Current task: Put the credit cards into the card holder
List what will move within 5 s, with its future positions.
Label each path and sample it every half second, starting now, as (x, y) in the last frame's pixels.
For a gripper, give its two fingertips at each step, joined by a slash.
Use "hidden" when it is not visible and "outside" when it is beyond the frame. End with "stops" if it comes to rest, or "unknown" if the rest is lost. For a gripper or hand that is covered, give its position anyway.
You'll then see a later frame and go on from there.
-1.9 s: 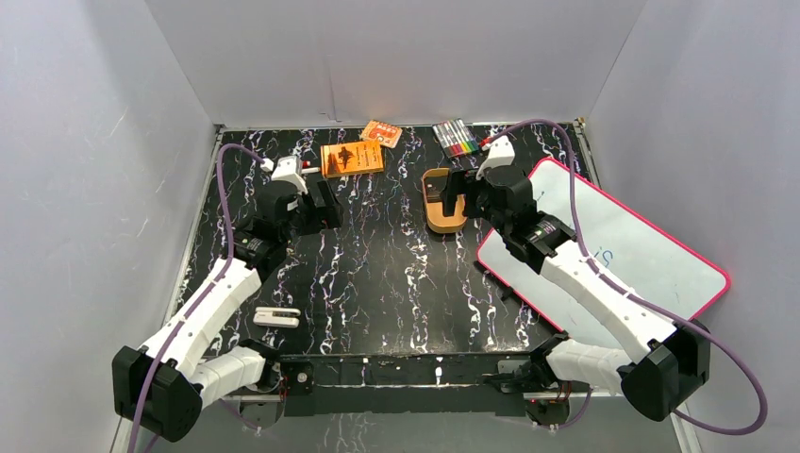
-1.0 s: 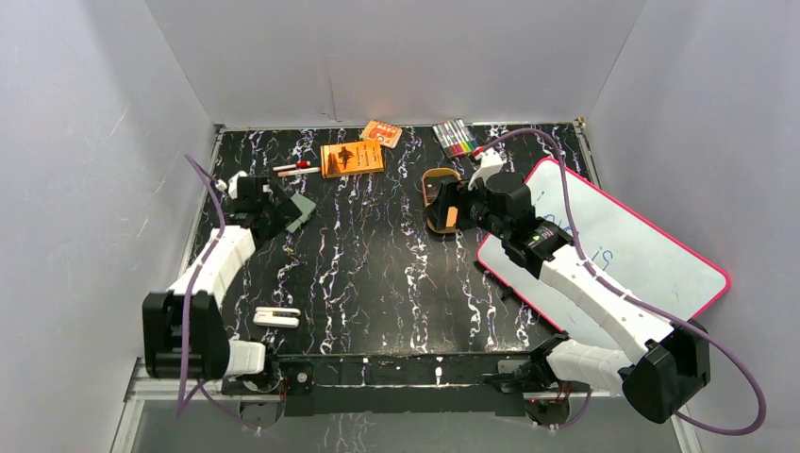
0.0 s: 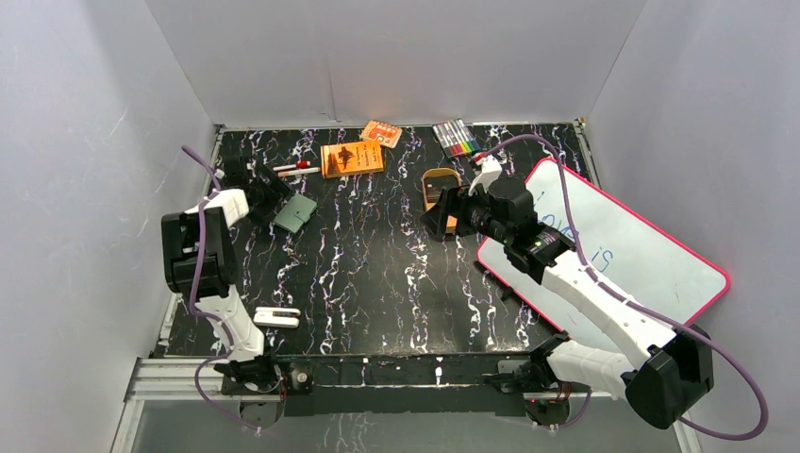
green card holder: (295, 213) (301, 216) (303, 218) (310, 222) (341, 257) (363, 279) (367, 283) (371, 281) stops
robot's left gripper: (275, 216)/(293, 194) (293, 231)/(309, 214) (286, 229)/(301, 214) (299, 226)/(300, 224) (334, 264)/(335, 263) (355, 291)/(356, 290) (348, 288)/(356, 281) (356, 281)/(359, 279) (357, 281)/(358, 280) (356, 282)/(357, 281) (360, 276)/(362, 275)
robot's right gripper: (421, 216)/(449, 211) (419, 221)/(446, 217) (411, 228)/(437, 225) (412, 228)/(438, 225) (408, 257)/(434, 251) (388, 287)/(408, 278) (372, 278)/(386, 270) (369, 281)/(384, 273) (370, 278)/(384, 270) (375, 274)/(379, 271) (377, 271)/(377, 271)

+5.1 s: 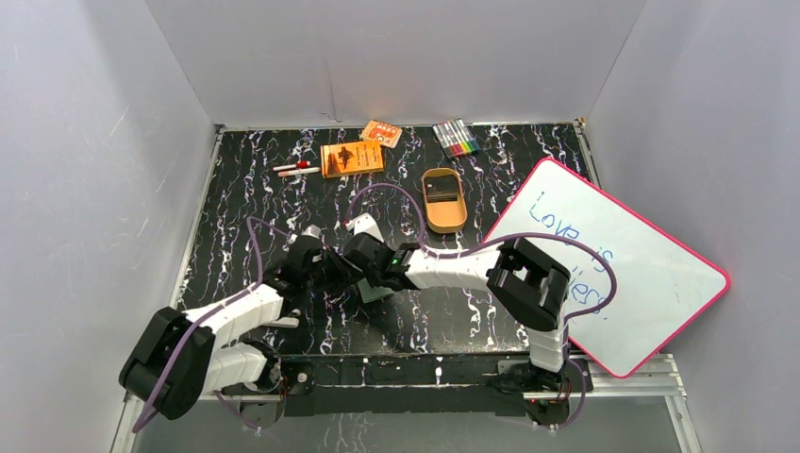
robot's left gripper: (363, 275)/(364, 274) (370, 279)/(371, 278) (370, 278)/(371, 277) (371, 277)/(372, 276) (371, 277)/(372, 276) (371, 277)/(372, 276) (371, 277)/(372, 276) (364, 278)/(383, 264) (367, 284)/(386, 272) (374, 277)/(393, 268) (377, 277)/(385, 273)
robot's right gripper: (377, 271)/(377, 271) (380, 272)/(380, 272) (397, 271)/(397, 271) (394, 268)/(416, 262) (388, 278)/(409, 271) (397, 269)/(407, 266) (403, 273)/(403, 273) (399, 266)/(399, 266) (401, 277)/(401, 277) stops

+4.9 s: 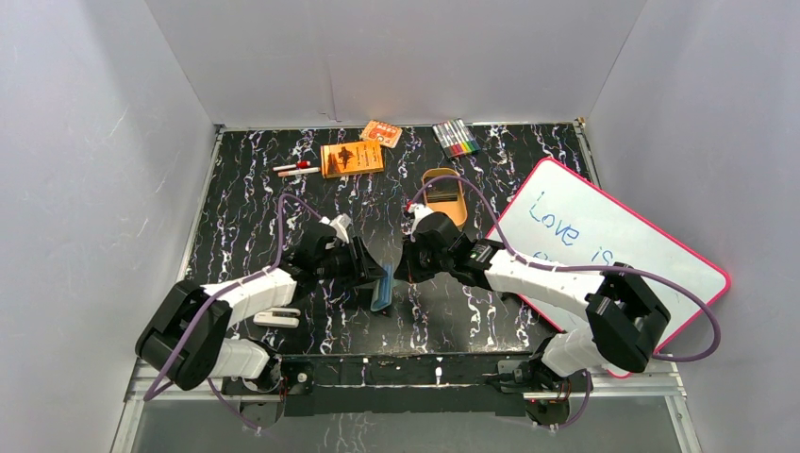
robot's left gripper: (377, 278)/(386, 274) (377, 273)/(378, 273) (344, 282)/(364, 273) (345, 267)/(369, 256) (392, 266)/(398, 264) (370, 289)/(371, 289) stops
robot's right gripper: (397, 274)/(397, 274) (404, 275)/(404, 275) (413, 281)/(413, 281) (414, 281)/(414, 281) (413, 280)/(413, 280) (414, 280)/(414, 280) (414, 278)/(430, 274) (383, 277)/(394, 275) (396, 282)/(406, 283) (395, 289)/(404, 290) (387, 284)/(392, 285)

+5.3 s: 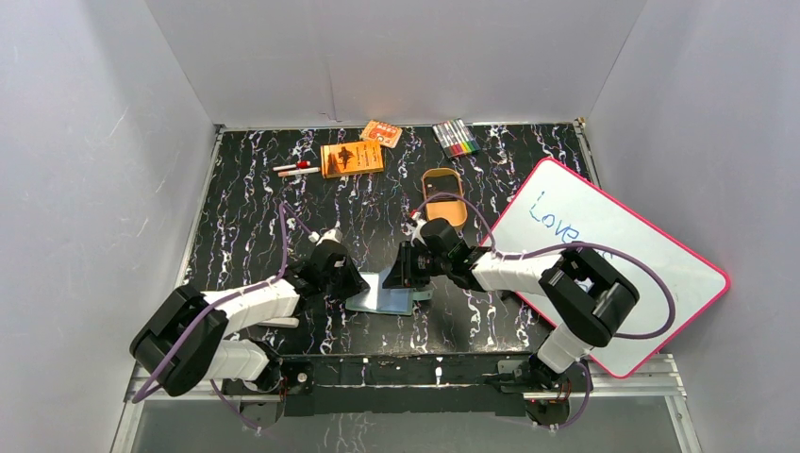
robot's left gripper: (367, 286)/(368, 285) (360, 287)/(369, 283) (361, 279)/(381, 269) (359, 275)/(380, 262) (368, 269)/(388, 257) (374, 274)/(391, 263) (381, 276)/(390, 271) stops

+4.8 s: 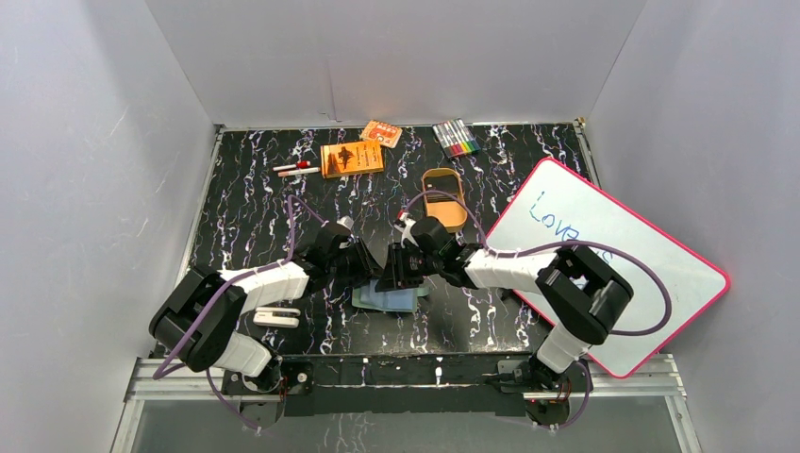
robot's left gripper: (382, 277)/(387, 274) (382, 277)/(387, 274) (366, 278)/(386, 268) (357, 261)/(374, 254) (376, 283)/(381, 280) (374, 281)/(379, 278) (372, 284)/(377, 282) (372, 284)/(376, 282) (362, 285)/(377, 277) (358, 277)/(375, 268) (357, 274)/(374, 265)
robot's right gripper: (375, 288)/(382, 288) (377, 289)/(378, 289) (382, 291)/(382, 291) (398, 293)/(398, 293) (409, 297)/(414, 297) (385, 281)/(394, 280) (394, 294)/(401, 295) (403, 292)/(414, 293) (408, 260)/(426, 259) (413, 188)/(432, 188) (424, 199)/(440, 196)

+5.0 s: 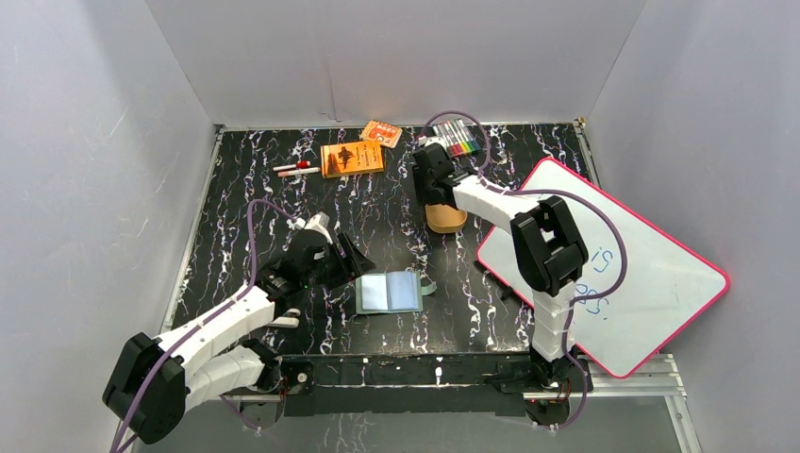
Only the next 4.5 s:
orange oval tray: (444, 200) (442, 201) (426, 204) (403, 224) stops
robot's right gripper: (424, 199)/(440, 196) (425, 206)/(430, 205) (415, 214)/(415, 214) (401, 238)/(401, 238) (402, 242)/(402, 242) (401, 247)/(407, 233) (378, 207)/(400, 198) (392, 217)/(412, 225) stops

